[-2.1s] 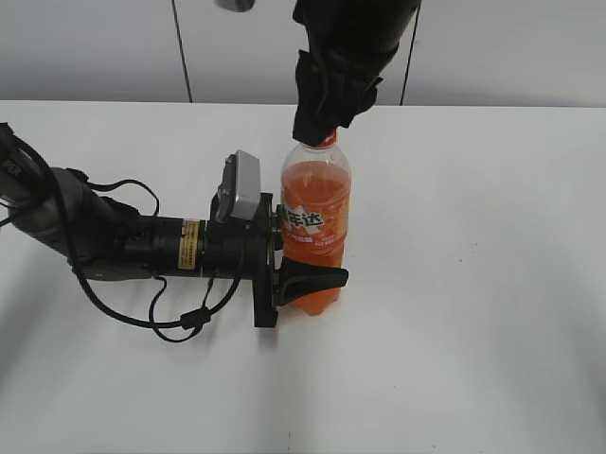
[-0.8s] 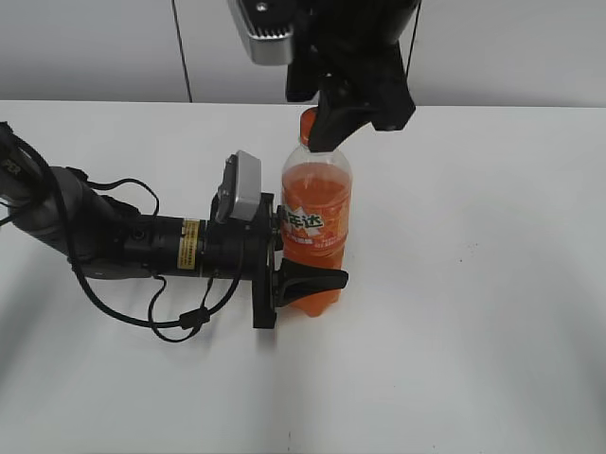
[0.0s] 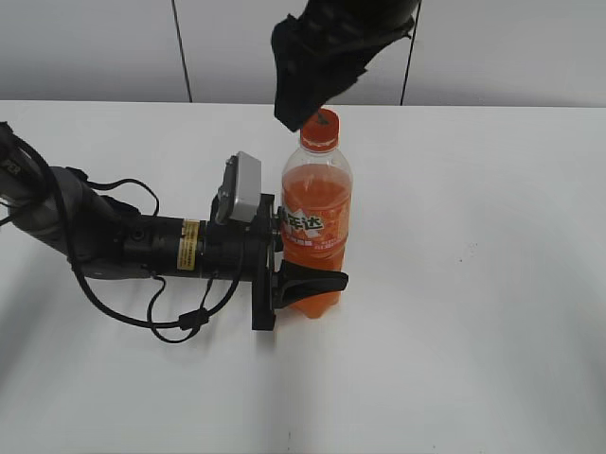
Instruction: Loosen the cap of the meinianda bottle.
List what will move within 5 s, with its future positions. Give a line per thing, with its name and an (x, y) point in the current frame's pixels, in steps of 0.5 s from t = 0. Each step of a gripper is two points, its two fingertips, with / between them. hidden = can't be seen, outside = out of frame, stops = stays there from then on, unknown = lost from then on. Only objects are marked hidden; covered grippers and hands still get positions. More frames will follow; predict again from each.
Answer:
robot's right gripper: (293, 118)/(329, 83) (313, 37)/(379, 29) (309, 97)/(372, 87) (300, 133)/(358, 121) (302, 145)/(349, 133) (293, 127)/(341, 117) (297, 134)/(338, 124) (305, 133)/(332, 122) (304, 143)/(312, 121) (307, 146)/(302, 121) (308, 146)/(300, 120)

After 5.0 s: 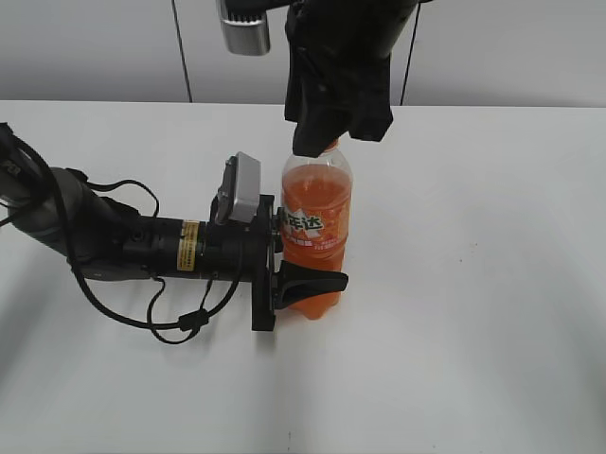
robot's right gripper: (308, 146)/(300, 120) (311, 155)/(302, 107) (311, 133)/(311, 81) (295, 45)/(351, 26) (292, 42)/(361, 48) (296, 120)/(355, 117) (293, 125)/(351, 123) (289, 121)/(346, 118) (285, 125)/(341, 120) (305, 122)/(335, 118) (305, 123)/(333, 115)

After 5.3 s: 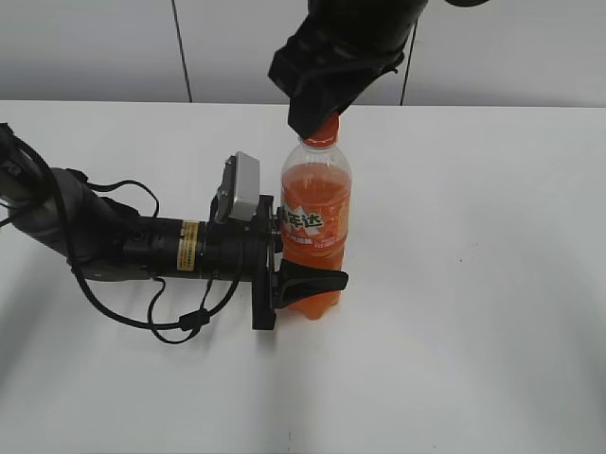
orange bottle cap: (320, 123) (321, 124) (319, 123) (320, 121) (324, 112) (342, 78) (399, 50) (516, 88) (558, 200) (534, 252) (525, 262)
robot's right gripper: (308, 127)/(329, 112) (314, 130)/(324, 109) (320, 132)/(319, 107) (325, 133)/(314, 107) (329, 134)/(314, 108) (341, 95)/(328, 66) (371, 58)/(389, 38) (518, 64)/(541, 59) (546, 204)/(569, 205) (518, 257)/(538, 258) (507, 256)/(546, 258)

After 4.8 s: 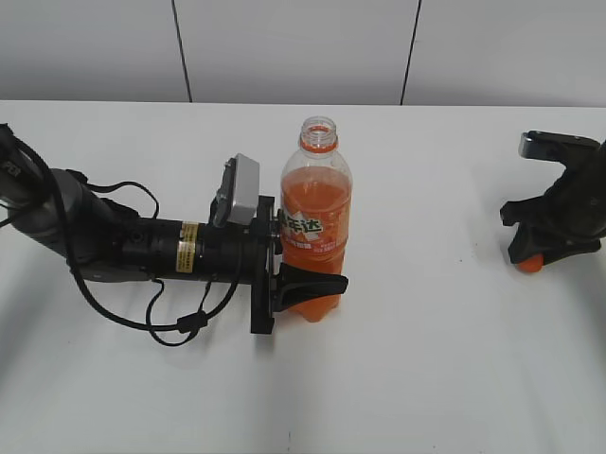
orange bottle cap: (528, 261) (520, 263) (513, 265) stops
robot's left gripper: (341, 253)/(344, 283) (341, 253)/(344, 283) (341, 253)/(344, 283) (339, 252)/(344, 287) (342, 223)/(349, 261) (347, 176)/(354, 216) (349, 131)/(358, 170) (342, 17)/(358, 48) outside outside/(50, 7) outside
robot's right gripper: (516, 257)/(537, 258) (504, 256)/(549, 259) (506, 257)/(551, 259) (506, 257)/(551, 259) (506, 257)/(551, 259) (506, 257)/(551, 259) (506, 257)/(551, 259) (509, 245)/(555, 247) (533, 200)/(583, 202) (539, 203)/(590, 205) (540, 202)/(592, 204)

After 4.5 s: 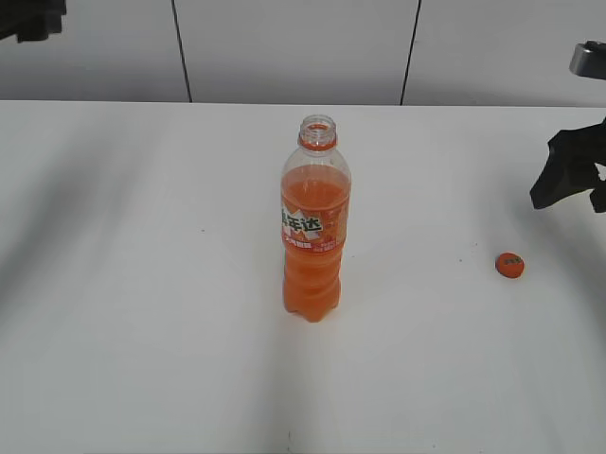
robot's left gripper: outside/(45, 13) outside outside/(5, 125) outside outside stops
robot's right gripper: (539, 202)/(590, 205) (541, 202)/(593, 204) (573, 188)/outside outside outside outside stops

